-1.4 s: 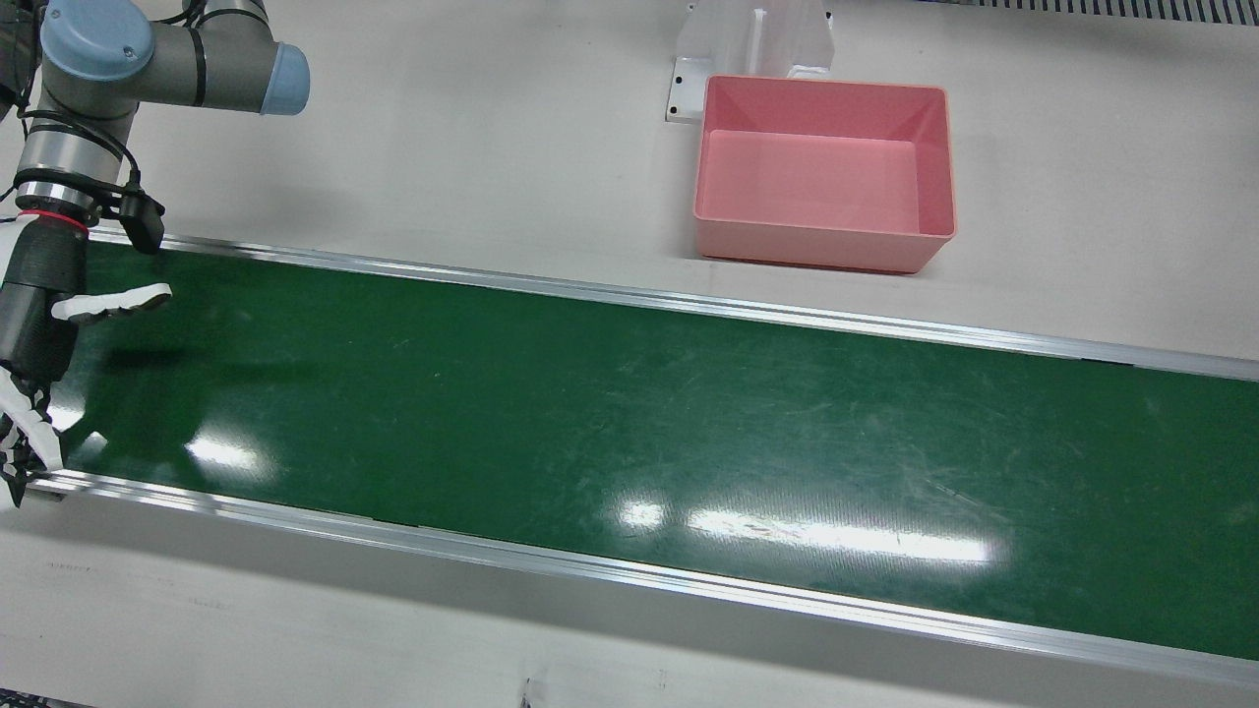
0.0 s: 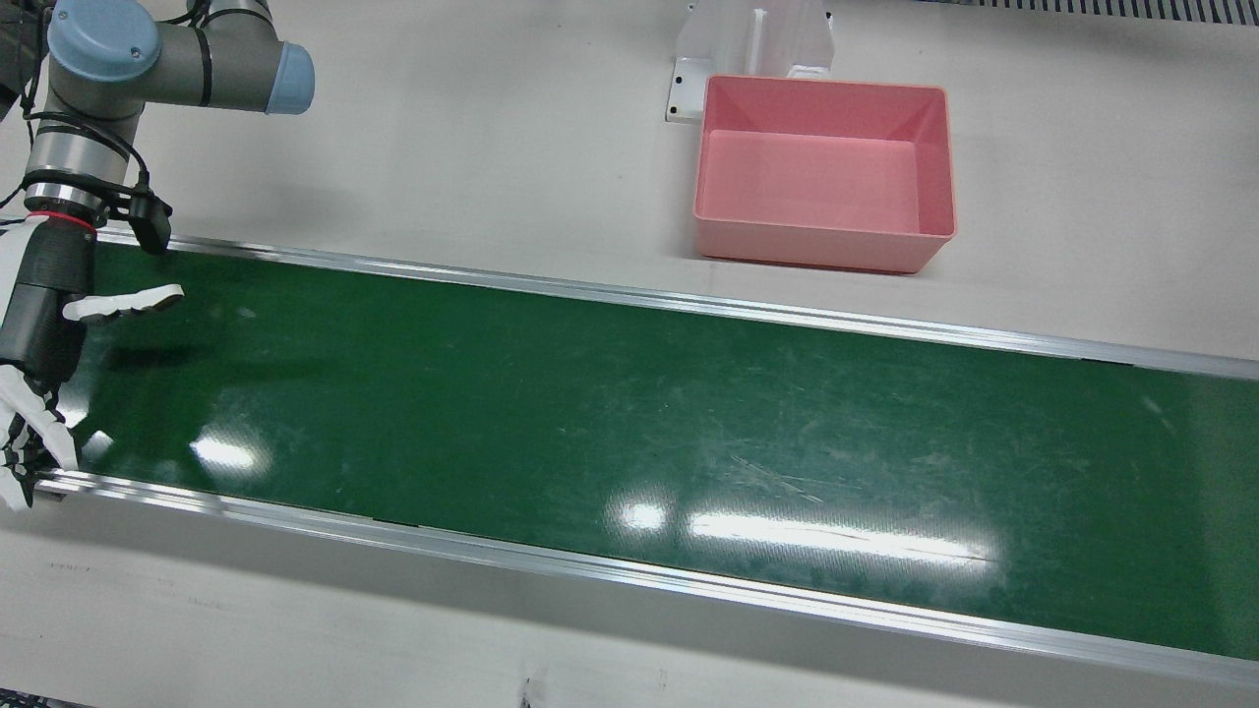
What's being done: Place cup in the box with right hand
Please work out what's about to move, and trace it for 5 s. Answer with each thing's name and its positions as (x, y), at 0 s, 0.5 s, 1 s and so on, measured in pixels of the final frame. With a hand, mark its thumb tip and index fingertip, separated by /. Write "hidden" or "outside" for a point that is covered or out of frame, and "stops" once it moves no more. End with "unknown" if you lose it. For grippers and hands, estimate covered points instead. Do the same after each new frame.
blue plastic cup: hidden hidden hidden (1227, 519) (1147, 505) (1064, 493) (983, 481) (905, 470) (824, 458) (743, 447) (662, 435)
white five-fingered robot hand: (181, 291)/(73, 466) (187, 290)/(83, 465) (193, 288)/(92, 465) (197, 287)/(97, 464) (197, 285)/(93, 464) (200, 285)/(102, 462) (205, 286)/(111, 460) stops

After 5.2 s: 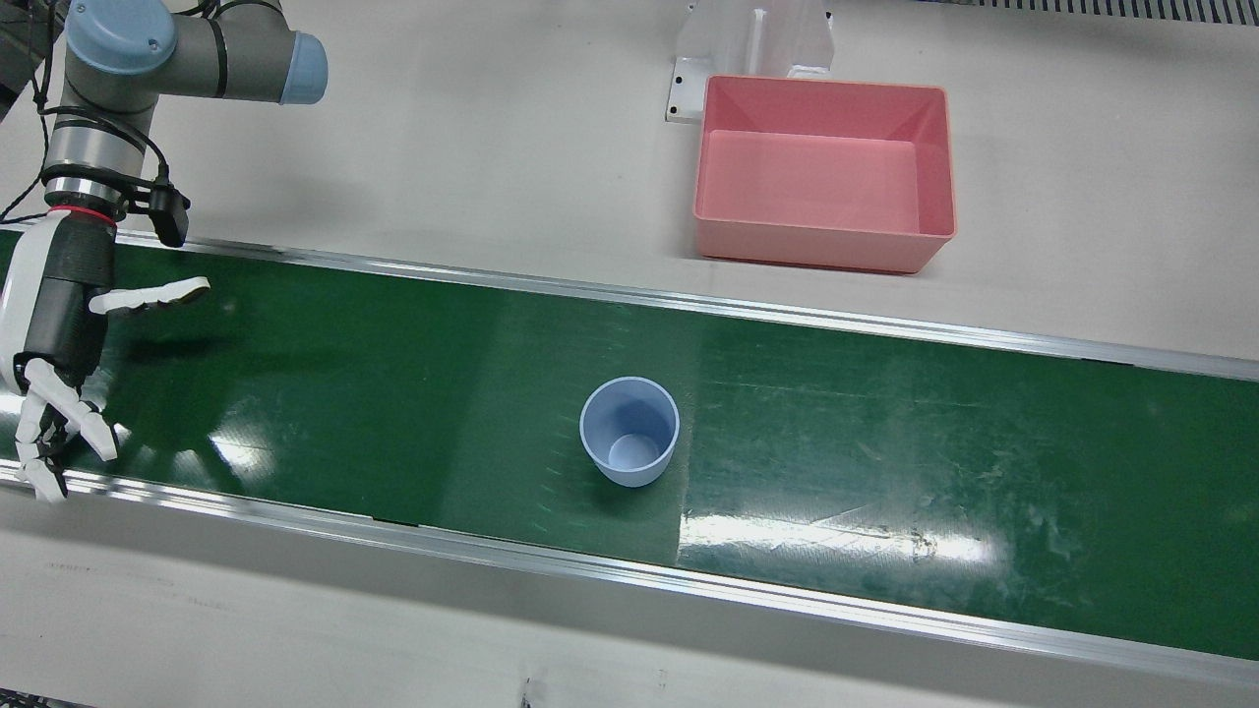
blue plastic cup: (629, 431) (553, 420) (477, 410) (401, 400) (334, 392) (269, 383) (212, 373) (154, 363) (105, 341) (65, 303) (164, 248)
white five-fingered robot hand: (207, 283)/(112, 456) (207, 283)/(113, 456) (207, 283)/(115, 455) (207, 283)/(116, 454) (210, 286)/(120, 455) (212, 289)/(124, 456) (205, 289)/(126, 448) (199, 289)/(129, 441) (175, 278)/(104, 420) (129, 253)/(46, 383) (212, 202)/(147, 323)

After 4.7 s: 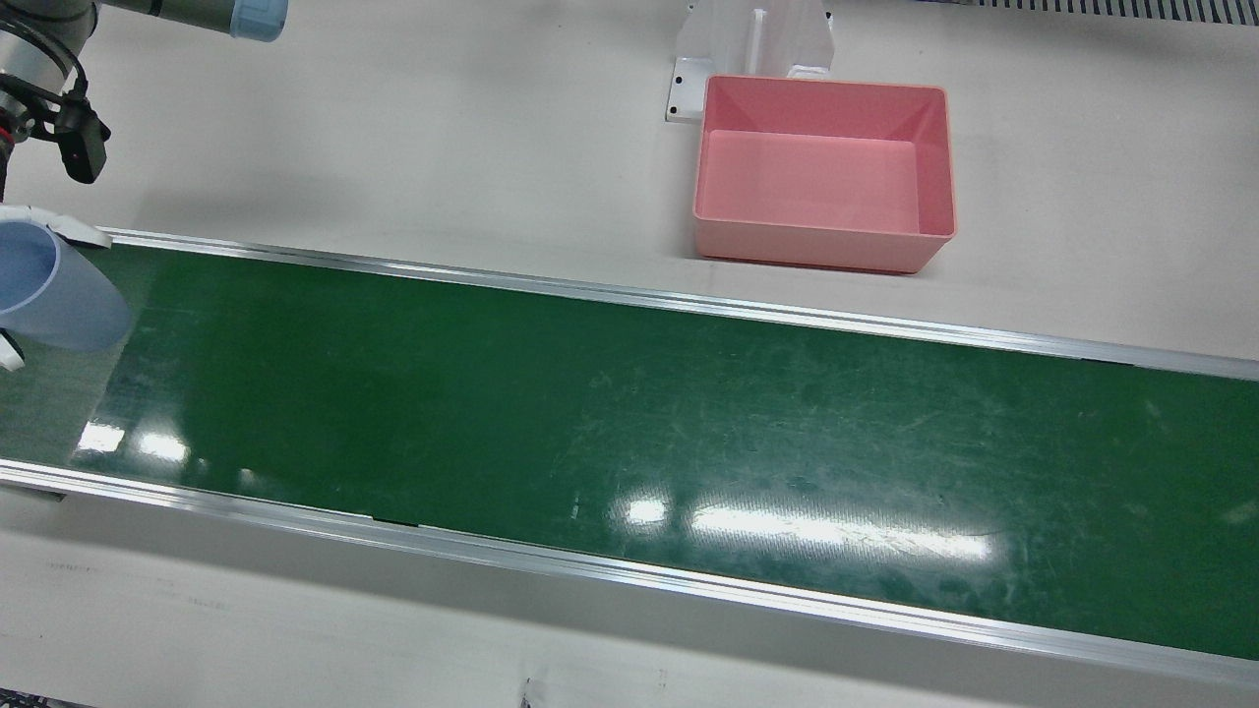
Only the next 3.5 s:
blue plastic cup: (47, 285) (259, 217) (471, 149) (684, 81) (726, 130) (758, 185) (815, 197) (864, 207)
white five-fingered robot hand: (108, 242)/(20, 366) (297, 170)/(251, 288) (485, 97)/(482, 210) (673, 25)/(714, 131) (739, 32)/(768, 145) (792, 45)/(806, 165) (766, 34)/(787, 163) (744, 26)/(771, 161)

